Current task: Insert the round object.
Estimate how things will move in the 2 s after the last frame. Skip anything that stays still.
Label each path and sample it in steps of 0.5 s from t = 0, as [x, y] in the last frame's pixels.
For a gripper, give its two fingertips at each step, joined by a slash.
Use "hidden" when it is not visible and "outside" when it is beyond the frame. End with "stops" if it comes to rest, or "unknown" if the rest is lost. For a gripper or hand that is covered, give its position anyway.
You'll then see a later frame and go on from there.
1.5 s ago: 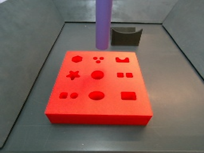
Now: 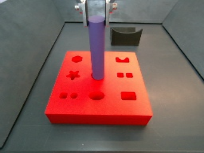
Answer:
purple cylinder: [97, 49] [97, 49] [97, 48] [97, 51] [97, 57]
robot gripper: [87, 26]/[106, 26] [87, 26]/[106, 25] [87, 25]/[106, 25] [87, 28]/[106, 27] [88, 34]/[106, 34]

